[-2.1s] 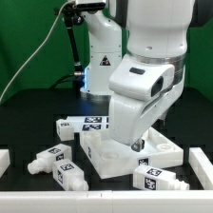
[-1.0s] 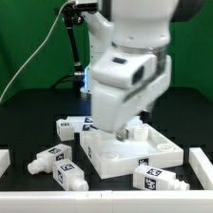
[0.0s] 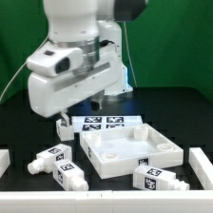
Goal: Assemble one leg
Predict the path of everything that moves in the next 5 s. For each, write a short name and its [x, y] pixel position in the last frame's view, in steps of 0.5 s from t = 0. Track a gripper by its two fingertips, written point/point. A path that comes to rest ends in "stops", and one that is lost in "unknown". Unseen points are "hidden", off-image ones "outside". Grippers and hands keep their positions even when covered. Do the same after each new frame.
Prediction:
white tagged leg: [65, 130] [65, 130] [65, 130] [65, 130] [65, 130] [65, 130] [65, 130] [65, 130] [65, 130] [65, 130] [71, 120]
gripper: [66, 123]/[90, 111] [50, 120]/[77, 111] [48, 117]/[78, 112] [56, 119]/[85, 113] [54, 120]/[83, 116] [51, 119]/[80, 113] [48, 118]/[77, 115] [49, 123]/[78, 119] [51, 130]/[79, 127] [57, 133]/[73, 130] [67, 118]/[79, 117]

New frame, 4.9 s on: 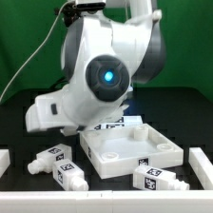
white tagged leg: [68, 125] [85, 98] [87, 103] [105, 103] [123, 103] [109, 108] [146, 108] [164, 110] [171, 116] [170, 123] [168, 128]
gripper: [63, 125]/[74, 124] [80, 97]/[93, 96] [86, 102]/[98, 101] [100, 97]/[113, 96] [115, 96]/[128, 94] [103, 96]/[118, 97] [138, 97]/[152, 97] [150, 97]/[165, 96] [165, 103]/[179, 102] [163, 112]/[177, 111] [162, 118]/[175, 117]

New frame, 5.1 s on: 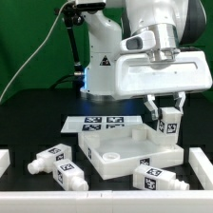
white tagged leg: [168, 129] [166, 130] [169, 130] [169, 130] [169, 130] [169, 130] [169, 130] [165, 130] [163, 130] [164, 130] [169, 130]
gripper: [161, 118]/[174, 117] [156, 120]/[175, 118] [151, 110]/[182, 107] [159, 98]/[189, 94] [155, 100]/[188, 95] [154, 102]/[187, 96] [158, 116]/[191, 110] [155, 120]/[182, 115] [157, 119]/[172, 116] [158, 119]/[173, 117] [162, 119]/[177, 119]

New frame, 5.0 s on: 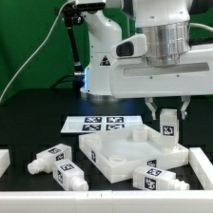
white tagged leg: [169, 130] [174, 131] [175, 132] [175, 132] [175, 132] [175, 132] [178, 132] [177, 132] [177, 133] stops
white square tabletop: [133, 151] [146, 147] [147, 149] stops
gripper: [162, 119]/[177, 119] [165, 119]/[177, 119] [169, 118]/[178, 120] [164, 116]/[194, 118] [161, 120]/[197, 117] [165, 123]/[192, 117] [170, 122]/[184, 119] [169, 122]/[185, 120] [172, 121]/[185, 121] [169, 120]/[189, 122] [169, 121]/[205, 120]

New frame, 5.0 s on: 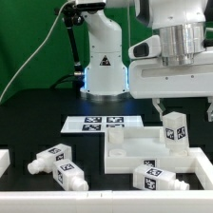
gripper: [169, 121]/[205, 120] [162, 123]/[199, 118] [158, 125]/[189, 118] [165, 124]/[182, 120] [168, 123]/[182, 120] [172, 122]/[188, 121] [175, 120]/[188, 121] [168, 120]/[195, 122] [159, 123]/[197, 119] [162, 125]/[195, 119] [166, 126]/[186, 121]

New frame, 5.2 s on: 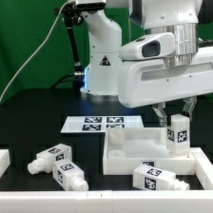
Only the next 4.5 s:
gripper: [169, 125]/[183, 122] [169, 124]/[184, 122] [173, 123]/[189, 123] [180, 122]/[190, 124] [170, 121]/[196, 125] [161, 126]/[198, 124] [162, 128]/[198, 123] [163, 129]/[195, 123] [172, 127]/[186, 124] [172, 126]/[188, 126]

